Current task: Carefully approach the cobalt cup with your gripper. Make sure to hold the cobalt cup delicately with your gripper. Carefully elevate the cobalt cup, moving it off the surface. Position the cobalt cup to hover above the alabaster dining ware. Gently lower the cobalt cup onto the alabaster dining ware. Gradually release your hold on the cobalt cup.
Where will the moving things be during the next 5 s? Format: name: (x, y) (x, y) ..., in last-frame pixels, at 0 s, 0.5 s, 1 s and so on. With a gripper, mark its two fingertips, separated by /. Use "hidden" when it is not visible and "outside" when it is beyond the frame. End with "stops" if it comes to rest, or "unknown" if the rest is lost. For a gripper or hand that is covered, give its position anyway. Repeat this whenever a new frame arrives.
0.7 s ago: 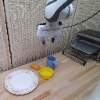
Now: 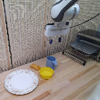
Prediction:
blue cup: (51, 63) (51, 63) (51, 63) (51, 63) (51, 63) (50, 63) (50, 57) (47, 49) (38, 51) (28, 58) (23, 68)
gripper: (60, 41)/(52, 43) (62, 45)/(54, 46) (61, 53)/(53, 54) (62, 60)/(54, 62) (58, 62)/(53, 63) (55, 62)/(55, 62) (56, 57)/(55, 57) (53, 47)/(52, 47) (44, 46)/(44, 46) (33, 56)/(32, 56) (28, 66)/(27, 66)

